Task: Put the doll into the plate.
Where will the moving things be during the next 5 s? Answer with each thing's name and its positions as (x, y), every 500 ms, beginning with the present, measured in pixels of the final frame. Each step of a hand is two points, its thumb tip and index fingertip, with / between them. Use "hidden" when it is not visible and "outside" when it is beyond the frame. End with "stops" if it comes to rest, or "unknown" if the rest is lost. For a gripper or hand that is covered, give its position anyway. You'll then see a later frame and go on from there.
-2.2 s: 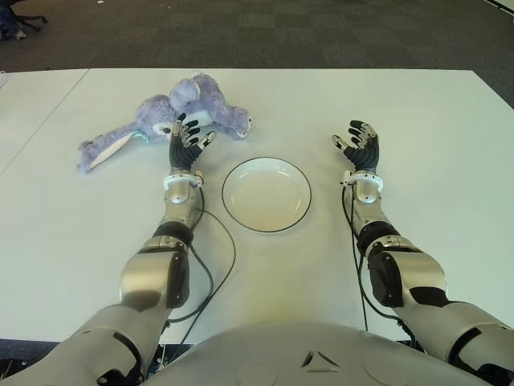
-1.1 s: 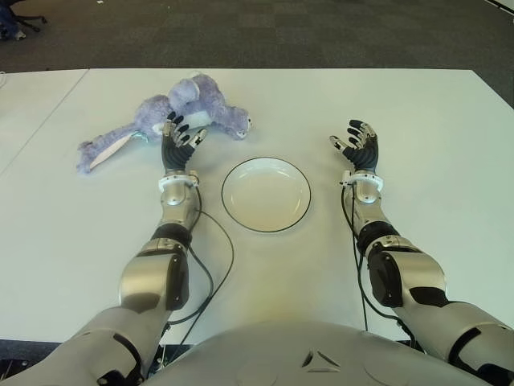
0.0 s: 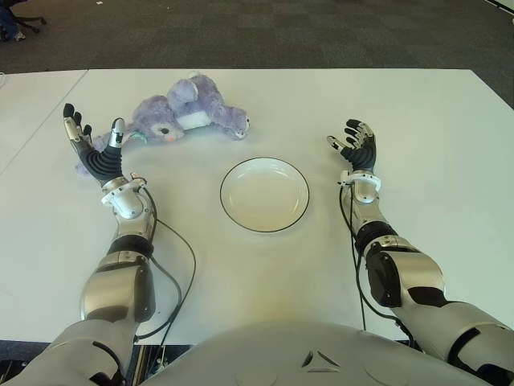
purple plush rabbit: (175, 117) (175, 117) (175, 117) (175, 117) (175, 117) (175, 117) (175, 117) (176, 116) (177, 115) (182, 117) (194, 121)
left robot hand: (120, 120)/(68, 105) (151, 119)/(101, 95) (182, 112)/(141, 77) (194, 100)/(178, 53) (188, 134)/(191, 89) (173, 140)/(185, 97) (166, 146)/(179, 104) (165, 144)/(179, 104) (177, 142)/(180, 103) (193, 145)/(183, 106) (195, 150)/(192, 112)

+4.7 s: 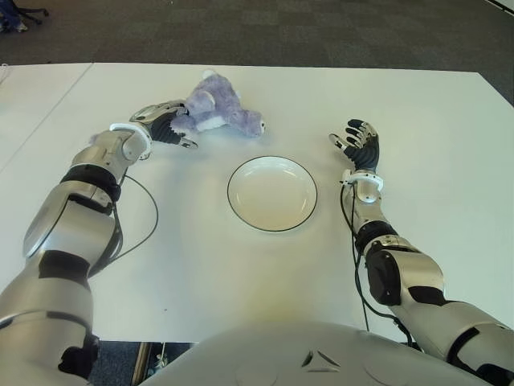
purple plush rabbit: (187, 118) (198, 126) (207, 146) (209, 148) (209, 148) (209, 148) (209, 148) (210, 149) (213, 152) (226, 165) (238, 178)
white plate with dark rim: (271, 193) (272, 193) (272, 194) (275, 195) (275, 195) (275, 195) (275, 195) (275, 195) (276, 200) (285, 225) (294, 250)
left robot hand: (198, 147)/(189, 109) (190, 165)/(195, 127) (173, 237)/(207, 195) (146, 239)/(190, 205) (149, 207)/(203, 146) (162, 148)/(185, 83) (175, 88)/(166, 20) (198, 105)/(192, 58) (221, 137)/(223, 112) (232, 150)/(233, 126) (244, 162)/(244, 141)

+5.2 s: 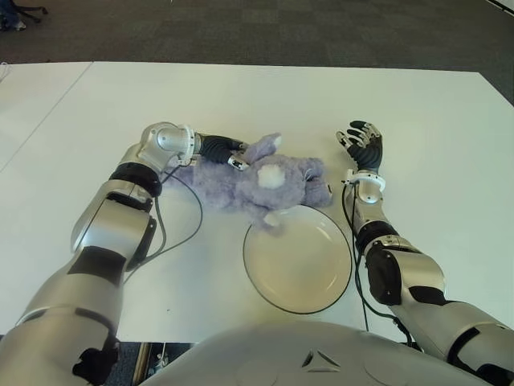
purple plush rabbit: (243, 183) (237, 187) (236, 187) (236, 186) (232, 173) (229, 165) (228, 161) (227, 159) (215, 164) (210, 174) (210, 177)
left robot hand: (247, 166)/(247, 146) (240, 172)/(244, 149) (239, 172)/(245, 149) (239, 171)/(244, 147) (237, 150)/(234, 136) (228, 142)/(224, 132) (228, 139)/(223, 130) (225, 136)/(220, 129) (216, 143)/(215, 138) (202, 149)/(205, 125) (204, 145)/(208, 114)

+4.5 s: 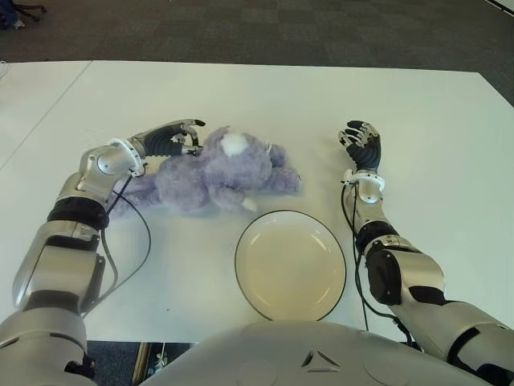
purple plush rabbit: (210, 175) (210, 177) (210, 180) (210, 181) (209, 181) (207, 180) (204, 175) (202, 169) (201, 166) (197, 164) (196, 161)
left robot hand: (202, 150)/(205, 124) (204, 145)/(208, 113) (207, 141)/(211, 102) (212, 158)/(217, 111) (215, 190)/(222, 138) (223, 213)/(229, 164) (230, 206)/(230, 157) (230, 191)/(228, 142) (222, 188)/(224, 138) (216, 184)/(218, 134) (210, 177)/(214, 135)

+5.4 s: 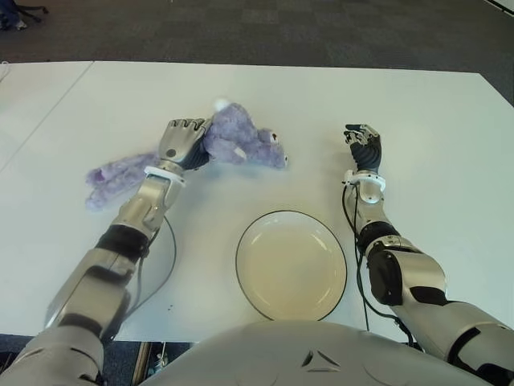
purple plush rabbit: (196, 150) (200, 143) (206, 118) (212, 90) (217, 88) (224, 93) (261, 179) (297, 228) (313, 240) (309, 241) (298, 242)
left robot hand: (209, 159)/(212, 121) (216, 147)/(215, 112) (219, 122)/(216, 84) (218, 100)/(218, 49) (216, 104)/(226, 46) (215, 113)/(235, 48) (239, 182)/(273, 137) (275, 217)/(314, 183) (288, 228)/(329, 193) (290, 230)/(328, 192) (286, 233)/(319, 194)

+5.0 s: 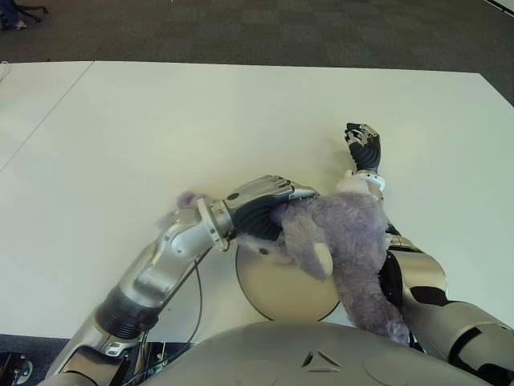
purple plush rabbit: (297, 242) (290, 242) (281, 243) (275, 243) (275, 245) (274, 249) (272, 253) stops
left robot hand: (285, 233)/(318, 194) (278, 237)/(309, 194) (272, 243)/(302, 196) (263, 233)/(304, 192) (261, 233)/(300, 195) (245, 224)/(287, 188) (228, 216)/(274, 182) (194, 197)/(252, 163) (151, 173)/(226, 140) (106, 144)/(195, 111) (28, 44)/(115, 15)

